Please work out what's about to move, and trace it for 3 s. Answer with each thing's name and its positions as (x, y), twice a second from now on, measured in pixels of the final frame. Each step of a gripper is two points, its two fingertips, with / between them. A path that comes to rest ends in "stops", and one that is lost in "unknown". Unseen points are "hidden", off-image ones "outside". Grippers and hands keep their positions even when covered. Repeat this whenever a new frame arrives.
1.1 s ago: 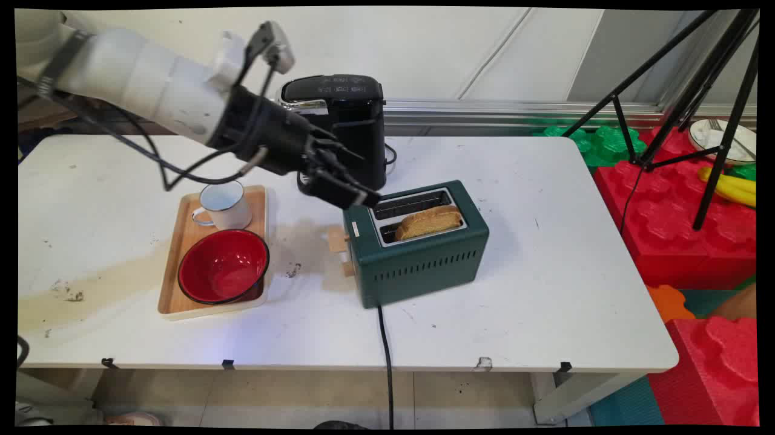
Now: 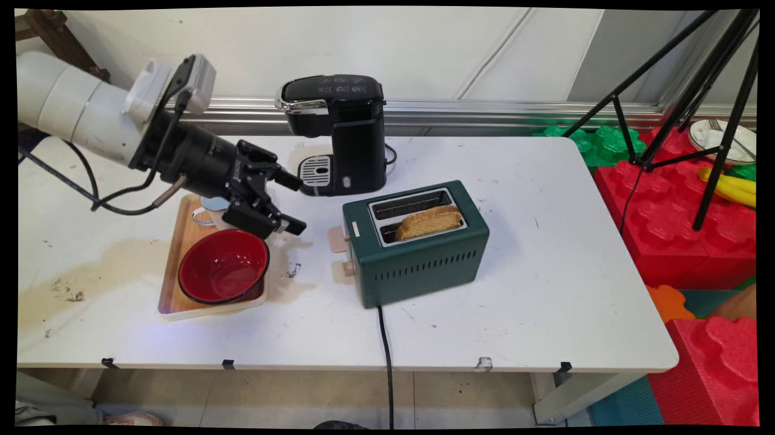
robot gripper: (304, 228)/(302, 186) (303, 239)/(301, 201) (310, 234)/(310, 218) (321, 233)/(323, 227) (332, 235)/(335, 229) (337, 243)/(340, 236) (340, 250)/(343, 244)

